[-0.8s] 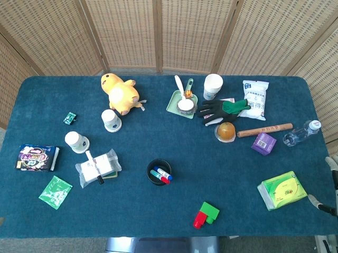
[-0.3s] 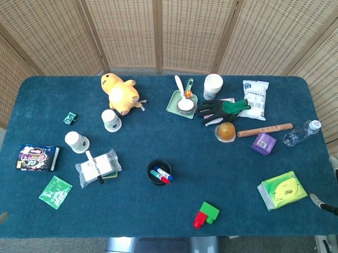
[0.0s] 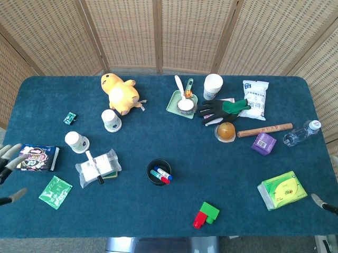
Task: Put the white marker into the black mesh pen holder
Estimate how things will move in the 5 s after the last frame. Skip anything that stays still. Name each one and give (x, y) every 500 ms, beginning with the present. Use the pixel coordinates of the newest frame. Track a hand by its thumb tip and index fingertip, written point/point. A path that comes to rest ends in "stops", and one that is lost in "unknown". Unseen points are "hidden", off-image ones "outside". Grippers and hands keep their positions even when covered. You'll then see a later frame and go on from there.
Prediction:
white marker with black cap: (95, 167) (95, 167) (95, 167) (95, 167) (95, 167) (96, 166) (96, 165) (95, 154) (108, 139) (138, 148) (153, 153)
left robot hand: (26, 190)/(27, 156) (52, 179)/(59, 155) (72, 171)/(81, 154) (83, 170)/(93, 156) (90, 170)/(99, 157) (95, 169)/(102, 158) (96, 167)/(102, 158) (94, 156)/(102, 149) (107, 142)/(114, 137) (135, 149)/(142, 148) (151, 154)/(157, 154)
right robot hand: (313, 195)/(332, 156) (312, 195)/(333, 157) (312, 196)/(333, 157) (313, 196)/(334, 157) (314, 196)/(336, 158) (315, 196)/(337, 158) (314, 196)/(336, 159) (314, 197)/(333, 159) (316, 196)/(336, 160) (317, 196)/(337, 161) (321, 195)/(337, 168)

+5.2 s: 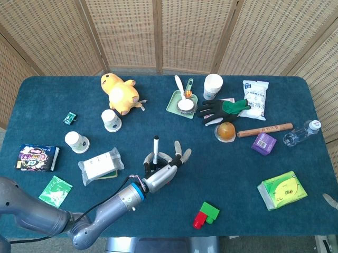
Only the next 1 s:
white marker with black cap: (155, 153) (167, 167) (168, 167)
left robot hand: (153, 153)/(159, 154) (157, 157)/(167, 166) (126, 141)/(140, 120)

